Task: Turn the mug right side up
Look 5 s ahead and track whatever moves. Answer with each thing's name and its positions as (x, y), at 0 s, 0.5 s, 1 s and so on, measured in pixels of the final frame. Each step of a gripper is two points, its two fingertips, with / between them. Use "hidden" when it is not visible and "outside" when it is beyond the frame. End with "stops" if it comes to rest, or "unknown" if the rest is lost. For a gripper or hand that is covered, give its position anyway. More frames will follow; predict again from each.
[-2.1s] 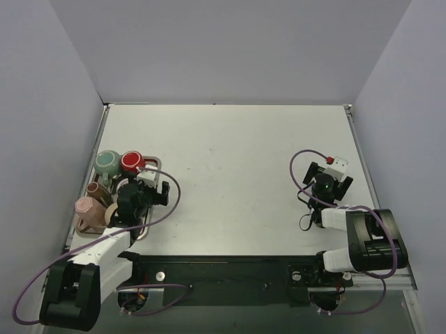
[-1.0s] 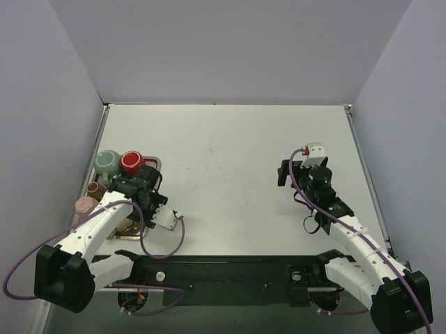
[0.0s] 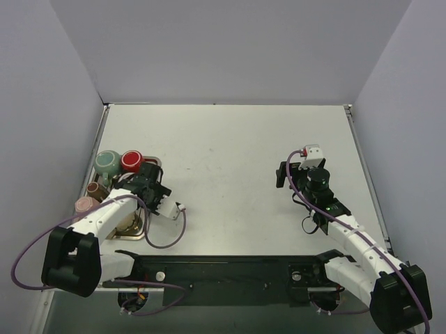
mauve mug with black handle: (128, 186) (127, 186) (156, 174) (189, 175) (227, 174) (288, 170) (305, 183) (310, 186) (310, 185) stops
round tan mug: (121, 218) (121, 218) (121, 218) (121, 218) (121, 218) (121, 218) (121, 218) (122, 218) (128, 202) (158, 162) (200, 141)
robot's left gripper: (151, 188)/(145, 199) (146, 195)/(145, 197) (165, 171)/(165, 173) (193, 158)/(195, 160) (198, 154)/(202, 159) (154, 161)/(170, 179) (112, 197)/(130, 211) (99, 233)/(112, 238) (111, 228)/(114, 229) (154, 164)/(157, 166) (193, 155)/(194, 156)
robot's right gripper: (277, 170)/(300, 168) (276, 171)/(298, 168) (272, 168)/(295, 165) (210, 178)/(223, 169) (196, 181)/(196, 181) (284, 169)/(285, 170) (298, 179)/(301, 180) (296, 172)/(306, 174) (297, 171)/(308, 173) (243, 172)/(261, 167) (203, 170)/(210, 163)

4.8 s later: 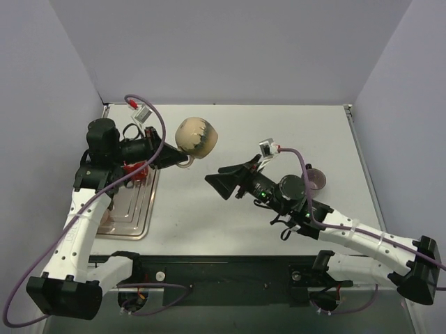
round tan mug: (196, 138) (208, 144) (255, 168) (273, 179) (278, 179) stops
red mug: (134, 164) (134, 164) (134, 164) (134, 164) (138, 169) (142, 168) (143, 166) (152, 155) (177, 151) (198, 154) (238, 176)
robot's left gripper: (186, 155)/(188, 156) (199, 165)/(200, 166) (161, 157)/(179, 165) (126, 167)/(148, 173) (117, 171)/(134, 177) (126, 174)/(136, 178) (132, 174)/(133, 174) (142, 168)/(144, 168) (172, 159)/(173, 160) (180, 169)/(184, 174) (133, 177)/(154, 185)
robot's right gripper: (207, 176)/(217, 170) (205, 154)/(207, 153) (244, 162)/(245, 162) (258, 182)/(259, 182) (259, 178)/(269, 177) (264, 173)/(275, 172) (265, 175)/(279, 173) (247, 176)/(266, 171) (186, 172)/(198, 165) (180, 164)/(181, 163) (224, 174)/(225, 173)

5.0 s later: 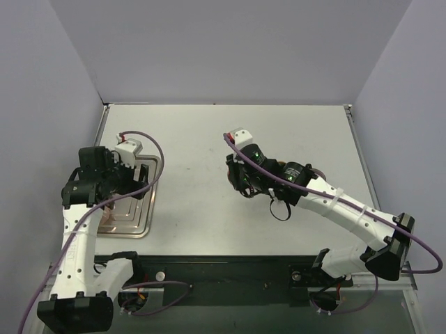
red mug: (241, 177) (278, 210) (283, 213) stops
round green mug: (108, 164) (108, 164) (109, 165) (114, 167) (113, 166) (113, 166) (113, 166) (113, 165) (118, 163) (157, 145) (200, 141)
robot's left gripper: (128, 179)/(150, 187) (113, 190)/(136, 196) (100, 192)/(123, 196) (94, 180)/(114, 183) (95, 169)/(110, 171) (101, 176)/(116, 178) (107, 168)/(121, 169) (102, 174)/(114, 174) (111, 178)/(117, 178) (141, 164)/(146, 165) (200, 155)/(203, 158)
robot's right gripper: (229, 177)/(230, 176) (274, 218)/(274, 218) (266, 219)/(278, 216) (269, 203)/(288, 199) (271, 204)/(290, 200) (272, 204)/(291, 200) (272, 205)/(291, 201) (273, 205)/(292, 201) (273, 205)/(292, 201) (267, 200)/(288, 195) (235, 180)/(248, 172)

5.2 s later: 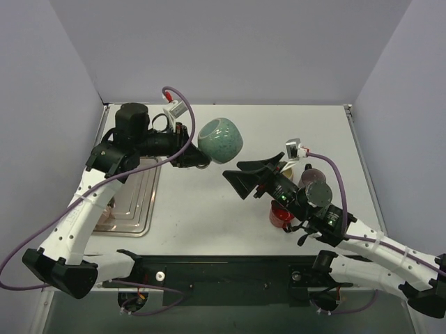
round green mug: (220, 141) (237, 148) (289, 172) (325, 213) (319, 216) (316, 213) (316, 213) (316, 213) (316, 213) (316, 213) hidden
pink faceted mug: (97, 210) (97, 210) (97, 210) (97, 210) (97, 210) (97, 210) (97, 210) (97, 210) (98, 207) (102, 201) (152, 167)
robot's left gripper: (207, 157)/(210, 160) (215, 169)/(218, 173) (182, 151)/(199, 164) (143, 168)/(163, 177) (130, 173)/(151, 184) (99, 186)/(122, 195) (67, 197)/(92, 201) (70, 223)/(88, 229) (75, 216)/(85, 220) (91, 218)/(94, 219) (148, 161)/(151, 164)
robot's right gripper: (224, 172)/(235, 164) (214, 160)/(215, 160) (282, 167)/(283, 167) (314, 212)/(315, 212) (304, 213)/(305, 213) (301, 203)/(315, 210) (299, 194)/(315, 200) (295, 195)/(311, 201) (293, 195)/(308, 201) (293, 198)/(308, 202) (264, 184)/(282, 182)

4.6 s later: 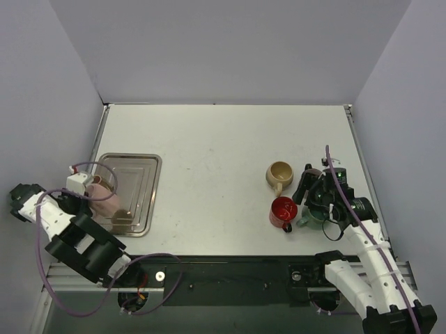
pink faceted mug: (103, 200) (168, 156) (199, 146) (231, 152) (248, 166) (246, 172) (248, 170) (249, 170) (249, 170) hidden (249, 170)
small brown striped mug: (103, 188) (104, 190) (105, 191) (105, 191) (105, 191) (105, 192) (106, 191) (107, 190) (111, 187) (135, 152) (172, 142)
robot's left gripper: (90, 212)/(94, 214) (166, 154)/(169, 156) (194, 167)/(196, 170) (183, 161)/(196, 176) (118, 163)/(140, 170) (91, 178)/(114, 183) (100, 198)/(120, 197) (104, 198)/(115, 197) (105, 193)/(106, 193) (124, 168)/(124, 168) (175, 158)/(175, 159)
robot's right gripper: (293, 197)/(310, 201) (242, 186)/(257, 180) (198, 171)/(206, 162) (221, 157)/(221, 156) (238, 179)/(238, 179) (239, 174)/(240, 173) (237, 179)/(249, 176) (236, 172)/(250, 168) (239, 172)/(254, 169) (243, 173)/(259, 168) (201, 166)/(216, 158)

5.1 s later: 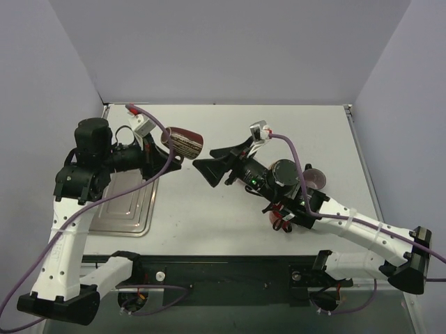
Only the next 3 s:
small brown striped mug: (183, 143) (185, 145) (238, 169) (252, 207) stops
robot's left gripper: (180, 163)/(180, 164) (188, 168)/(189, 169) (148, 161)/(167, 170) (138, 171)/(158, 177) (136, 169)/(157, 176) (133, 164)/(156, 170) (131, 171)/(153, 170)
robot's right gripper: (194, 163)/(207, 153) (185, 156)/(186, 155) (229, 172)/(229, 172) (246, 215)/(246, 215) (237, 215)/(253, 209) (281, 167)/(307, 168) (326, 180)/(349, 192)

